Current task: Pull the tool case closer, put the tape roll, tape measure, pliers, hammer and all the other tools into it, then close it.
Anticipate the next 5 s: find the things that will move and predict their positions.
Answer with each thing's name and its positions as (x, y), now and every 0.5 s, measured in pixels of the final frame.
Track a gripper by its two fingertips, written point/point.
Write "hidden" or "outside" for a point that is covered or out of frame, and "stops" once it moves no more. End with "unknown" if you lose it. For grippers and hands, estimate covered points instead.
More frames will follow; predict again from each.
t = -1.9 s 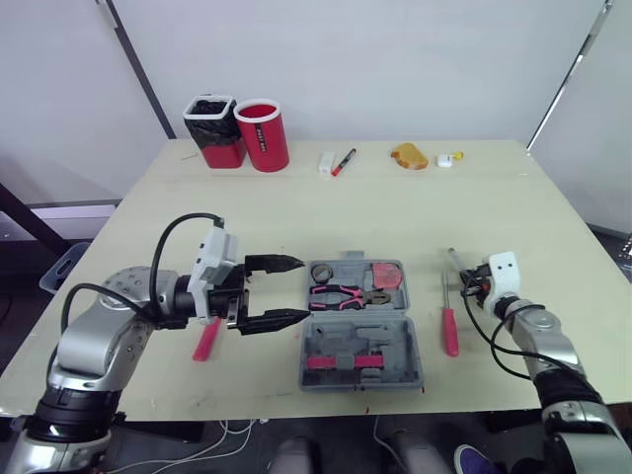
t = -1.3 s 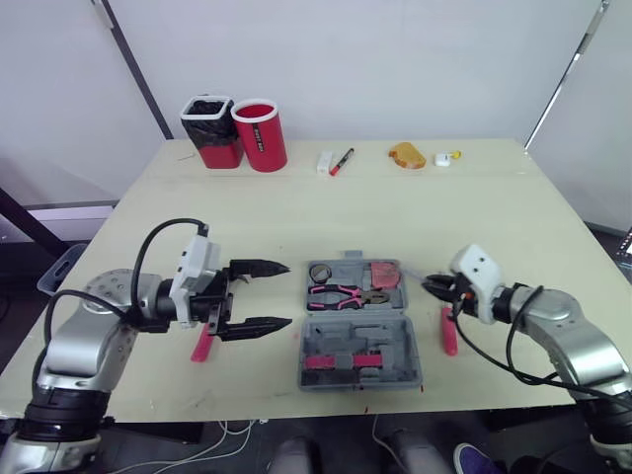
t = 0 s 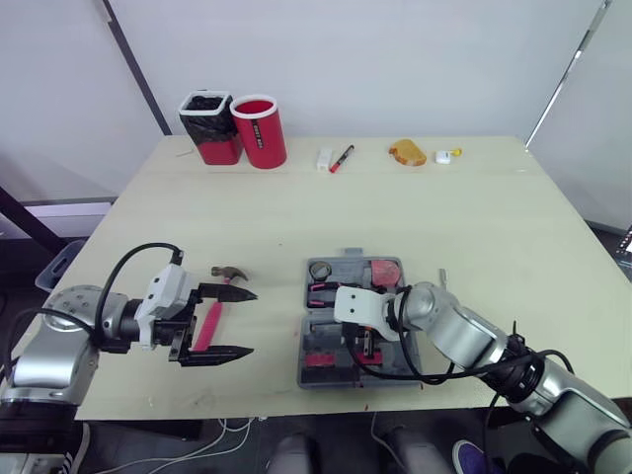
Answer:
left gripper: (258, 297)/(254, 350) (259, 294)/(255, 347) (260, 294)/(257, 346) (263, 293)/(260, 346) (268, 288)/(268, 338) (273, 283)/(277, 329) (240, 300)/(253, 337) (198, 322)/(222, 348) (156, 344)/(191, 359) (172, 316)/(210, 324) (200, 284)/(236, 287)
right gripper: (348, 325)/(349, 318) (347, 327)/(348, 320) (353, 331)/(354, 316) (343, 320)/(345, 313) (343, 305)/(345, 298) (343, 290)/(346, 283) (392, 318)/(404, 307) (453, 357)/(477, 342) (514, 395)/(549, 376) (484, 366)/(513, 335) (441, 329)/(460, 287)

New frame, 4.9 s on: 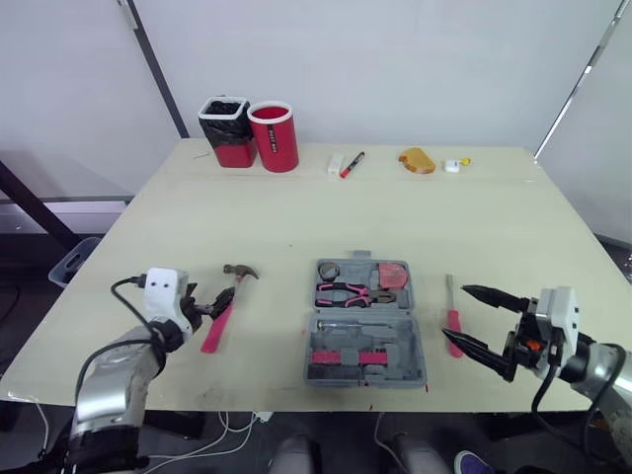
pink-handled hammer: (219, 310) (219, 310) (219, 310) (222, 308) (222, 304) (241, 297) (306, 297) (353, 324) (362, 336) (365, 332) (364, 342)
left gripper: (197, 284)/(235, 287) (209, 282)/(238, 285) (220, 279)/(240, 283) (228, 278)/(242, 281) (235, 277)/(244, 281) (269, 274)/(275, 280) (345, 290)/(348, 297) (391, 329)/(392, 336) (400, 346)/(399, 354) (399, 338)/(397, 347) (402, 331)/(400, 348)
right gripper: (441, 329)/(461, 287) (437, 327)/(455, 284) (433, 326)/(448, 281) (430, 326)/(443, 281) (428, 330)/(440, 284) (430, 336)/(440, 288) (442, 340)/(450, 289) (445, 336)/(454, 286) (446, 338)/(458, 288) stops

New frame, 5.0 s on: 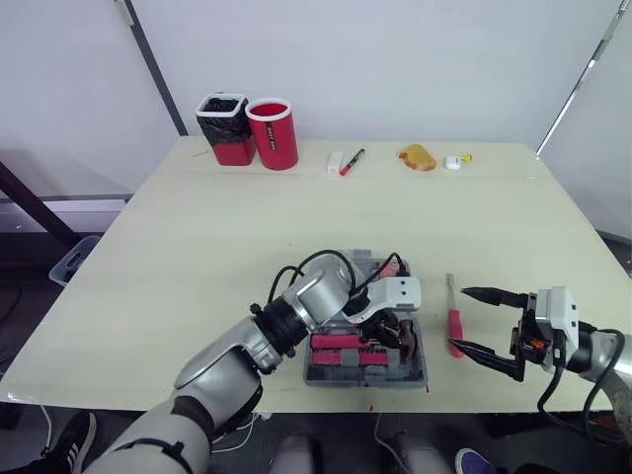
pink-handled screwdriver: (451, 318) (451, 318) (451, 318) (451, 318) (451, 318) (451, 318) (451, 318) (451, 318) (451, 318) (453, 318) (459, 336)
left gripper: (402, 331)/(400, 348) (387, 316)/(387, 335) (371, 315)/(371, 329) (360, 330)/(358, 335) (355, 320)/(354, 326) (264, 299)/(281, 324) (206, 327)/(230, 353) (244, 316)/(258, 354) (301, 293)/(303, 346) (318, 289)/(312, 349) (321, 291)/(314, 352)
right gripper: (447, 340)/(460, 290) (445, 340)/(457, 290) (443, 341)/(454, 291) (442, 343)/(453, 293) (448, 345)/(460, 298) (485, 355)/(514, 324) (516, 378)/(553, 358) (485, 348)/(524, 335) (439, 303)/(479, 296) (438, 316)/(460, 312) (453, 335)/(464, 331)

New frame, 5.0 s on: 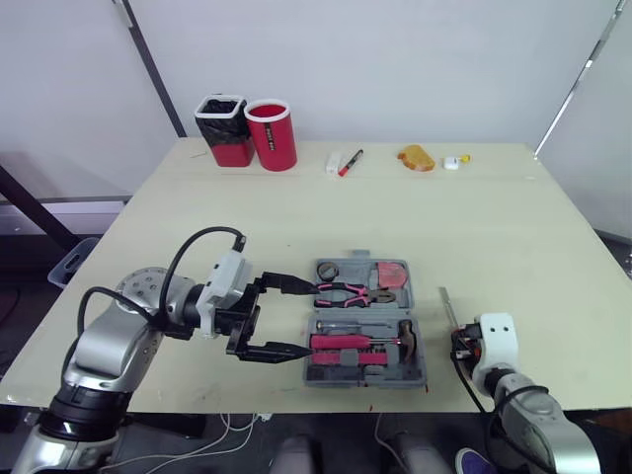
pink-handled screwdriver: (459, 336) (459, 343) (459, 343) (459, 343) (459, 343) (464, 342) (475, 337) (484, 335) (465, 332) stops
left gripper: (321, 291)/(314, 352) (321, 291)/(313, 353) (322, 296)/(315, 357) (322, 299)/(317, 360) (323, 301)/(317, 361) (324, 300)/(321, 361) (326, 297)/(325, 359) (330, 293)/(327, 356) (325, 295)/(321, 357) (323, 298)/(318, 361) (320, 297)/(315, 360)
right gripper: (453, 335)/(464, 331) (441, 336)/(475, 331) (448, 348)/(459, 310) (450, 348)/(457, 308) (447, 341)/(463, 319) (454, 341)/(466, 334) (467, 340)/(476, 337) (474, 339)/(480, 327) (457, 322)/(467, 318) (453, 315)/(488, 311) (442, 321)/(477, 317)

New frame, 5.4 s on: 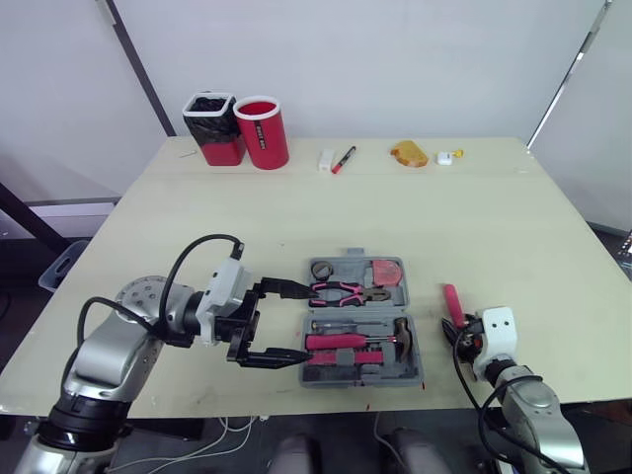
pink-handled screwdriver: (462, 331) (467, 323) (432, 338) (397, 353) (362, 367) stops
left gripper: (319, 294)/(313, 356) (318, 294)/(312, 355) (304, 305)/(296, 366) (290, 316)/(280, 377) (276, 327)/(265, 387) (276, 328)/(264, 389) (275, 330)/(262, 391) (272, 323)/(264, 380) (267, 303)/(269, 351) (262, 283)/(274, 322) (229, 292)/(250, 320)
right gripper: (442, 319)/(470, 315) (455, 316)/(468, 312) (425, 335)/(434, 329) (394, 354)/(399, 346) (363, 372)/(364, 363) (359, 374)/(360, 365) (355, 376)/(356, 367) (366, 367)/(368, 358) (399, 341)/(404, 332) (433, 314)/(439, 305) (491, 334)/(515, 321)

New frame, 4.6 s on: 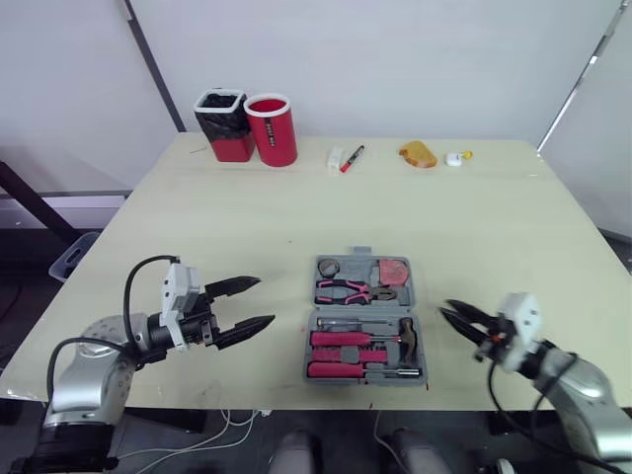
clear tester screwdriver: (350, 325) (350, 325) (350, 325) (350, 325) (351, 325) (351, 325) (352, 332) (352, 337) stops
pink-handled hammer: (362, 341) (362, 341) (362, 341) (362, 341) (362, 342) (362, 342) (362, 351) (362, 356) stops
pink-handled screwdriver: (359, 370) (359, 370) (359, 370) (359, 371) (358, 372) (357, 373) (358, 384) (359, 390) stops
grey tool case: (362, 323) (362, 323) (362, 323) (363, 323) (363, 323) (363, 324) (363, 331) (363, 336) stops
left gripper: (261, 279)/(275, 316) (220, 296)/(244, 321) (246, 297)/(261, 315) (283, 297)/(289, 309) (298, 301)/(300, 310) (312, 305)/(312, 310) (317, 316)/(316, 319) (318, 321)/(317, 324) (306, 315)/(306, 319) (328, 341)/(327, 346) (342, 366)/(340, 371)
right gripper: (439, 309)/(446, 300) (504, 340)/(532, 326) (486, 325)/(503, 316) (448, 308)/(450, 305) (431, 312)/(433, 308) (415, 316)/(416, 312) (410, 324)/(410, 321) (411, 327)/(411, 324) (427, 306)/(428, 302) (409, 287)/(410, 284) (390, 280)/(391, 277)

